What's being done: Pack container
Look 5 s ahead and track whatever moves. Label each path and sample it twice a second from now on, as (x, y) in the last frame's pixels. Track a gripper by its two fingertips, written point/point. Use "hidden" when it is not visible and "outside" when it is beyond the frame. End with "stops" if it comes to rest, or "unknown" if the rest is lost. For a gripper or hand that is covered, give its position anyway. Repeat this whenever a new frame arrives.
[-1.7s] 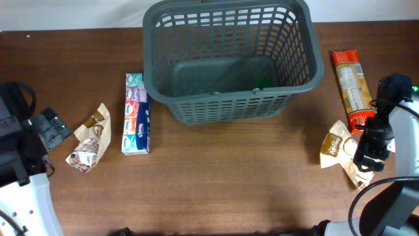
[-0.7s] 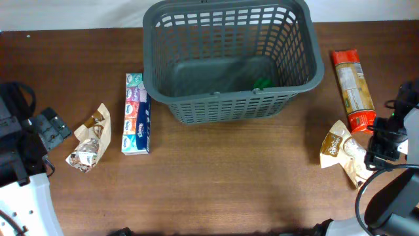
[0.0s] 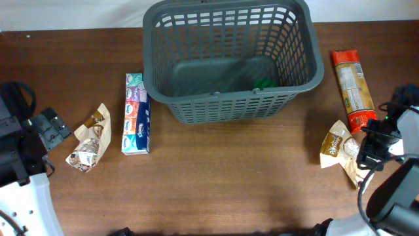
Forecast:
beige pouch with brown label: (346, 155) (346, 155) (348, 156) (350, 157) (351, 158) (352, 158) (354, 159) (358, 161) (367, 154) (378, 114) (356, 41)
robot's right gripper: (368, 140)/(361, 167) (354, 147)/(347, 170) (359, 147)/(356, 172) (357, 150)/(358, 176) (356, 152)/(358, 177) (356, 156)/(358, 174) (357, 164)/(357, 167) (357, 166)/(357, 166) (364, 155)/(364, 155) (386, 98)/(386, 98) outside

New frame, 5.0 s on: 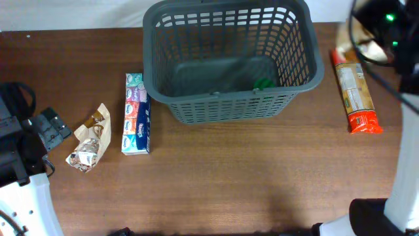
beige pouch with brown label: (360, 41) (298, 39) (249, 41) (247, 57) (237, 77) stops
robot's right gripper: outside outside (244, 32)/(244, 32) (244, 49)/(245, 49) (232, 56)/(256, 55) (247, 32)/(283, 30) (338, 23)/(386, 21) (399, 36)/outside (379, 53)/outside (366, 65)/(403, 64) (360, 70)/(395, 70)

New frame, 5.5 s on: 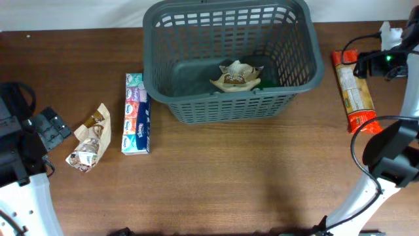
robot's right gripper: (356, 73)/(390, 72) (351, 86)/(383, 88) (347, 92)/(378, 93) (350, 95)/(380, 97) (347, 99)/(376, 99) (346, 102)/(374, 102) (344, 104)/(373, 104) (350, 107)/(379, 108) (348, 108)/(376, 110) (348, 107)/(374, 109) (357, 108)/(363, 108)

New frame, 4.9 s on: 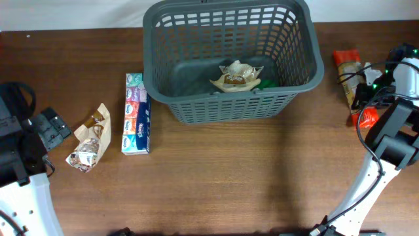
spaghetti packet with red ends: (356, 89) (359, 87) (359, 57) (358, 26) (340, 5) (252, 20) (240, 41) (230, 61) (227, 72) (223, 84) (223, 86)
robot's right gripper: (355, 108)/(364, 109) (357, 107)/(361, 107) (351, 94)/(353, 95) (379, 28)/(381, 29) outside (264, 29)/(265, 26) (260, 55)/(260, 53) (258, 69)/(258, 67) (256, 86)/(256, 58) (252, 71)/(258, 39) (299, 12)/outside

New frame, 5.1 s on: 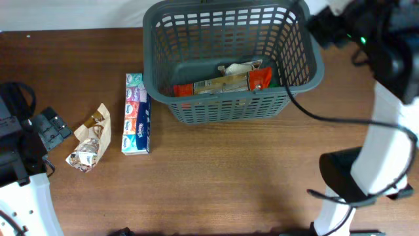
robot's left gripper: (11, 155)/(53, 127) (11, 155)/(53, 127) (11, 155)/(53, 127) (11, 155)/(53, 127) (28, 148)/(67, 121) (50, 144)/(86, 119) (64, 115)/(102, 106) (77, 116)/(109, 107) (65, 142)/(99, 130) (59, 142)/(95, 133) (64, 133)/(99, 127)
robot's right gripper: (317, 17)/outside outside (418, 53)/outside (418, 83)/outside (407, 90)/outside stops

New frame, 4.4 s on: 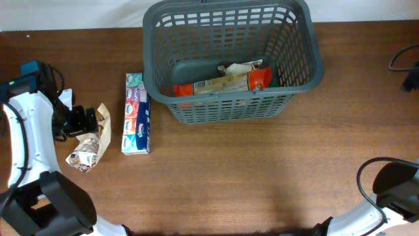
robot's left gripper: (61, 141)/(97, 132) (62, 137)/(97, 130) (63, 128)/(98, 125) (66, 140)/(99, 137) (66, 139)/(99, 137) (76, 141)/(107, 142) (81, 145)/(110, 145) (80, 142)/(109, 142) stops

